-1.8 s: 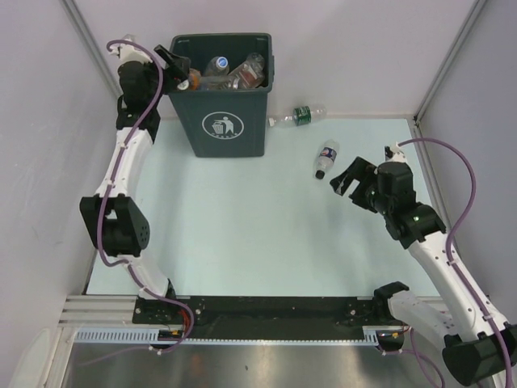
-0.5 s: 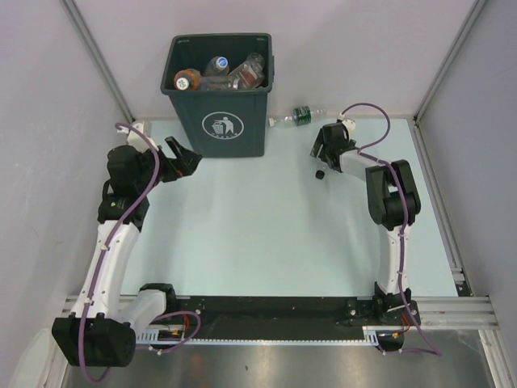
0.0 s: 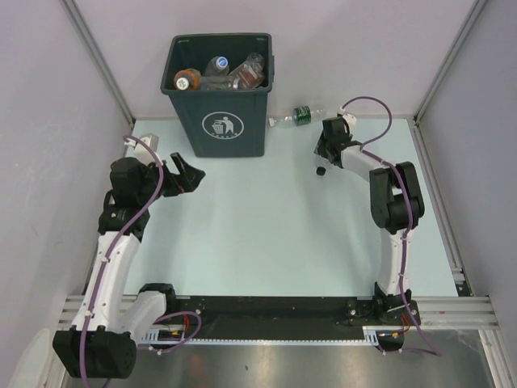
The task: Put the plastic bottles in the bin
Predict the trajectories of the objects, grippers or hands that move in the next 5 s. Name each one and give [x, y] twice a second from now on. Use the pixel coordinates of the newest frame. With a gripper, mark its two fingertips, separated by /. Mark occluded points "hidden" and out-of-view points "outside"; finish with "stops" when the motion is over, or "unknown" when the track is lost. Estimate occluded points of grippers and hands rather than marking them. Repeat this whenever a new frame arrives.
small Pepsi bottle with black cap: [326, 154] [296, 105] [281, 66] [256, 50] [253, 69] [251, 72] stops
robot's left gripper: [180, 176]/[203, 172] [183, 184]/[205, 180] [184, 188]/[206, 183] [186, 189]/[208, 185] [187, 190]/[209, 186] [187, 191]/[209, 186] [188, 192]/[209, 187] [190, 192]/[211, 188] [193, 193]/[213, 189] stops
robot's right gripper: [321, 150]/[333, 154] [287, 93]/[302, 95] [271, 56]/[286, 56] [243, 39]/[259, 38] [239, 48]/[267, 46] [259, 39]/[290, 40] [316, 58]/[340, 71] [315, 88]/[331, 105] [306, 109]/[317, 128] [304, 107]/[312, 126] [304, 103]/[311, 120]

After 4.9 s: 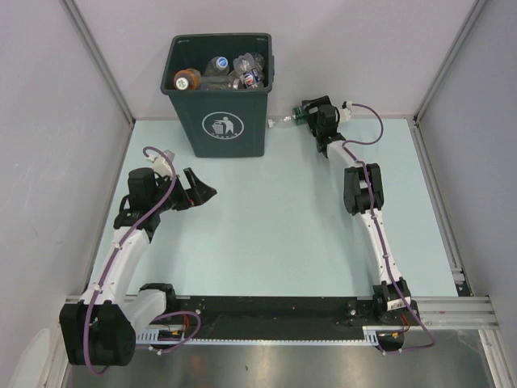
clear bottle with green label: [298, 116] [297, 116] [296, 116] [307, 111] [328, 108] [302, 172] [286, 192] [283, 188] [263, 136] [220, 65] [200, 45]
robot's left gripper: [196, 196]/[215, 191] [195, 196]/[215, 191] [195, 196]/[214, 191] [194, 195]/[214, 190] [203, 185]/[221, 186] [236, 166]/[248, 183] [273, 179]/[281, 195] [279, 185]/[280, 188] [259, 138]/[265, 141] [212, 63]/[221, 63] [184, 29]/[192, 27]
robot's right gripper: [304, 103]/[311, 121] [303, 100]/[311, 115] [305, 107]/[310, 115] [314, 93]/[322, 101] [331, 87]/[345, 92] [293, 155]/[304, 149] [273, 176]/[283, 168] [271, 173]/[283, 164] [291, 161]/[313, 151] [319, 161]/[345, 156] [316, 164]/[344, 161]

